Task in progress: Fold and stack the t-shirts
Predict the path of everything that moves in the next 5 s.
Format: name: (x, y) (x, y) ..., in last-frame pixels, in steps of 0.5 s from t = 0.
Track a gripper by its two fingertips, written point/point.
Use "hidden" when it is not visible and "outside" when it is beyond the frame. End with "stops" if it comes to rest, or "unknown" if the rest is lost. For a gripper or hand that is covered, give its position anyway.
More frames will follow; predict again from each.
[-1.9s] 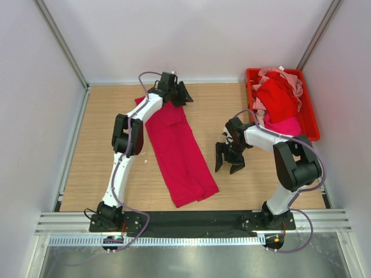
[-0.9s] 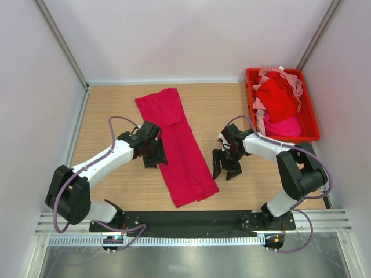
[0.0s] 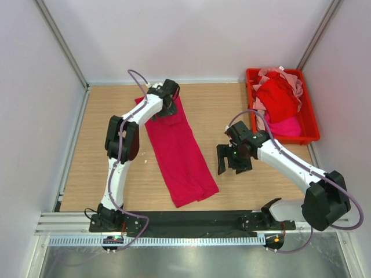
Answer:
crimson t-shirt: (176, 147) (180, 147) (184, 150) (187, 152) (187, 152) (187, 152) (187, 152) (187, 152) (187, 153) (186, 154) (185, 146)
robot's left gripper: (156, 120)/(170, 115) (173, 116)/(186, 112) (177, 119)/(191, 116) (165, 145)/(178, 141) (166, 196)/(177, 192) (163, 208)/(171, 204) (167, 212)/(176, 208) (171, 210)/(173, 209) (171, 210)/(171, 210) (169, 212)/(169, 212) (171, 184)/(171, 184)
robot's right gripper: (219, 173)/(236, 173) (220, 174)/(237, 173) (214, 176)/(230, 177) (212, 191)/(225, 193) (214, 200)/(223, 202) (215, 200)/(224, 202) (216, 199)/(224, 201) (216, 203)/(224, 205) (216, 205)/(217, 205) (217, 207)/(217, 207) (212, 186)/(212, 186)

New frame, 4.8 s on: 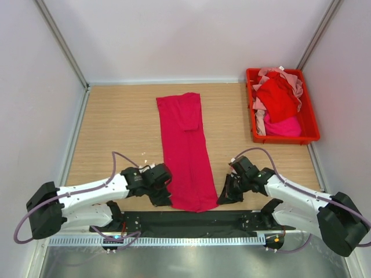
crimson t-shirt: (186, 152) (182, 137) (183, 133) (183, 132) stops
robot's left gripper: (171, 202)/(171, 202) (159, 164)/(159, 164) (164, 145)/(164, 145) (163, 140)/(163, 140) (163, 137)/(163, 137) (161, 135)/(164, 133) (147, 133)/(156, 127) (140, 158)/(148, 151) (141, 158)/(149, 153) (161, 138)/(165, 135) (171, 131)/(173, 129)
robot's right gripper: (218, 202)/(218, 202) (207, 161)/(207, 161) (206, 145)/(206, 145) (204, 137)/(204, 137) (203, 134)/(203, 134) (202, 130)/(204, 131) (195, 129)/(203, 130) (187, 141)/(192, 140) (182, 130)/(189, 129) (189, 123)/(198, 123) (191, 123)/(191, 123)

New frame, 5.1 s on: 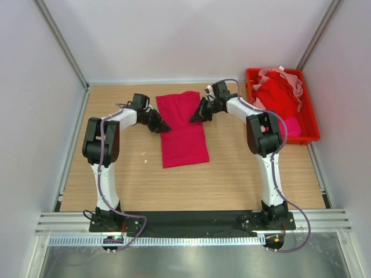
crimson t-shirt: (183, 129) (183, 129) (183, 129) (183, 129) (183, 129) (184, 129) (182, 132) (181, 134) (181, 134) (182, 139) (182, 151)
robot's left gripper: (170, 130)/(171, 129) (170, 130)/(171, 128) (167, 124)/(169, 122) (167, 136)/(168, 134) (164, 137)/(166, 135) (176, 162)/(178, 160) (174, 165)/(176, 164) (168, 160)/(172, 158) (162, 138)/(165, 136) (164, 140)/(166, 139) (160, 155)/(162, 153)
robot's right gripper: (190, 121)/(190, 121) (196, 123)/(196, 123) (197, 121)/(197, 121) (198, 131)/(198, 131) (199, 134)/(199, 134) (193, 162)/(193, 162) (204, 163)/(204, 163) (206, 152)/(206, 152) (195, 131)/(195, 131) (197, 136)/(197, 136) (200, 149)/(200, 149)

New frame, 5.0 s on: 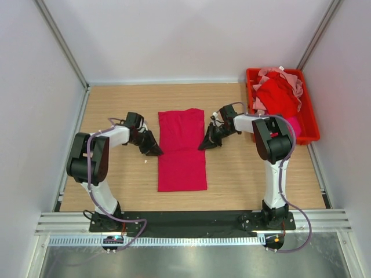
crimson t-shirt: (182, 151) (182, 151) (182, 151) (182, 151) (182, 151) (182, 151) (182, 151) (180, 151) (182, 137) (182, 132) (181, 129)
robot's left gripper: (160, 155)/(162, 153) (155, 149)/(164, 144) (146, 177)/(157, 170) (148, 185)/(157, 180) (156, 183)/(163, 178) (161, 183)/(167, 179) (164, 182)/(164, 182) (160, 182)/(160, 182) (165, 148)/(165, 148) (164, 131)/(164, 131) (166, 125)/(166, 125)
robot's right gripper: (200, 149)/(200, 149) (201, 140)/(207, 142) (205, 180)/(215, 182) (206, 180)/(214, 183) (200, 181)/(206, 182) (198, 181)/(203, 183) (200, 183)/(200, 183) (202, 182)/(202, 182) (201, 155)/(201, 155) (199, 134)/(199, 134) (199, 126)/(199, 126)

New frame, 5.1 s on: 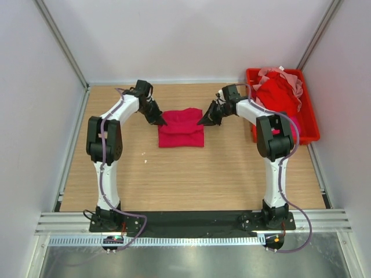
crimson t-shirt: (181, 128) (179, 120) (177, 118) (176, 116) (175, 115) (174, 115) (174, 115) (175, 115) (178, 132) (181, 148) (181, 148)
robot's left gripper: (166, 125)/(166, 125) (164, 119)/(164, 118) (162, 114)/(162, 114) (159, 116)/(159, 115) (150, 116)/(158, 107) (150, 135)/(159, 126) (157, 140)/(164, 131) (159, 138)/(163, 133) (161, 141)/(161, 141) (152, 175)/(157, 170) (163, 160)/(168, 157)
robot's right gripper: (199, 124)/(199, 125) (197, 113)/(197, 114) (194, 110)/(194, 110) (188, 99)/(189, 101) (194, 96)/(200, 105) (199, 113)/(208, 121) (197, 118)/(205, 124) (196, 121)/(201, 125) (199, 133)/(199, 133) (206, 158)/(213, 162) (191, 153)/(202, 153)

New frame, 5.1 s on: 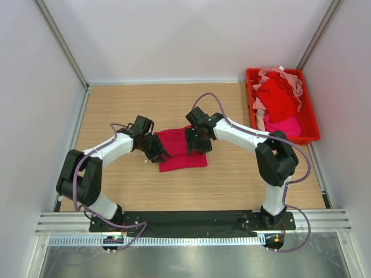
crimson t-shirt: (181, 148) (180, 148) (179, 147) (178, 147) (177, 146) (176, 146) stops
robot's left gripper: (166, 161)/(170, 157) (166, 162)/(170, 159) (166, 165)/(170, 162) (165, 157)/(169, 154) (164, 147)/(168, 144) (155, 139)/(159, 136) (153, 131)/(158, 128) (163, 133)/(164, 131) (159, 133)/(160, 132) (158, 129)/(161, 125) (157, 138)/(158, 136)
robot's right gripper: (189, 155)/(200, 154) (185, 155)/(196, 154) (176, 135)/(190, 135) (180, 123)/(194, 122) (185, 136)/(189, 136) (182, 129)/(186, 129) (180, 118)/(186, 119) (173, 121)/(173, 122) (188, 119)/(188, 119) (189, 109)/(189, 109) (178, 129)/(178, 129)

